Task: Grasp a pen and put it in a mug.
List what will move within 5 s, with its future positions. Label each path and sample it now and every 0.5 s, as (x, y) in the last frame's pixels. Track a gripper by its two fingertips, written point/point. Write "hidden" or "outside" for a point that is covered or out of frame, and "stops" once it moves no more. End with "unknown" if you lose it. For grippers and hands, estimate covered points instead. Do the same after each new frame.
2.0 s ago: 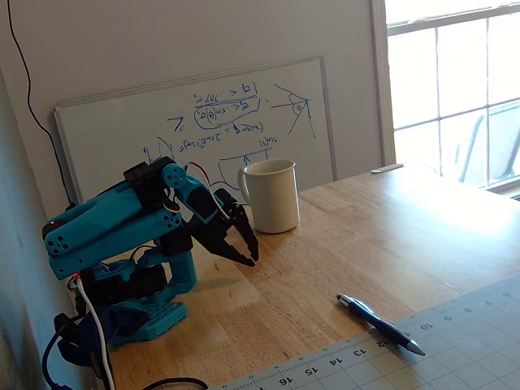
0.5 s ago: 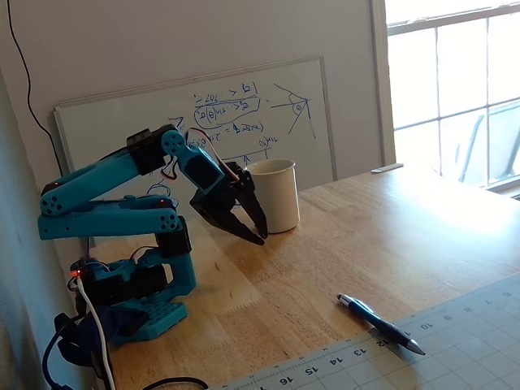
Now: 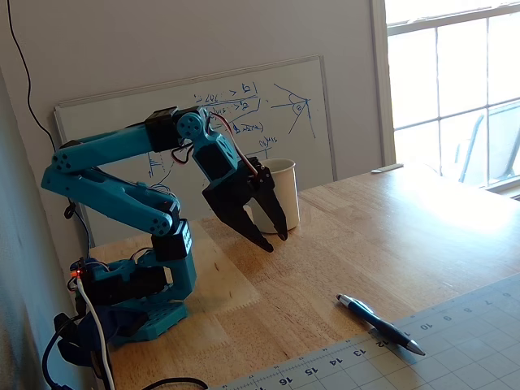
blue pen: (380, 324) (380, 324) (380, 324) (380, 324) (380, 324) (383, 325) (390, 296) (395, 221) (360, 154) (311, 132) (262, 105)
black robot gripper: (271, 251)/(284, 240) (316, 280)/(336, 265) (344, 310)/(363, 294) (357, 322)/(375, 305) (362, 326)/(380, 309) (363, 325)/(375, 313) (367, 296)/(374, 286) (378, 225)/(383, 214) (352, 148)/(358, 139) (308, 123)/(312, 117) (257, 99)/(263, 94)

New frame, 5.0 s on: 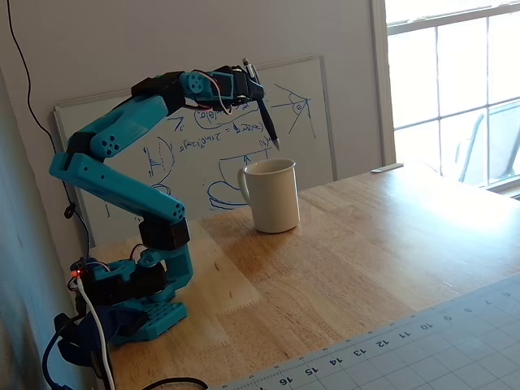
blue pen: (262, 105) (252, 124) (265, 159) (278, 182) stops
black robot gripper: (257, 99)/(263, 94) (249, 117)/(256, 113) (258, 136)/(273, 131) (264, 149)/(290, 142) (267, 181)/(289, 168) (271, 212)/(288, 193) (265, 232)/(282, 214) (259, 253)/(277, 236) (255, 269)/(271, 254) (256, 268)/(264, 260) (255, 268)/(262, 261)

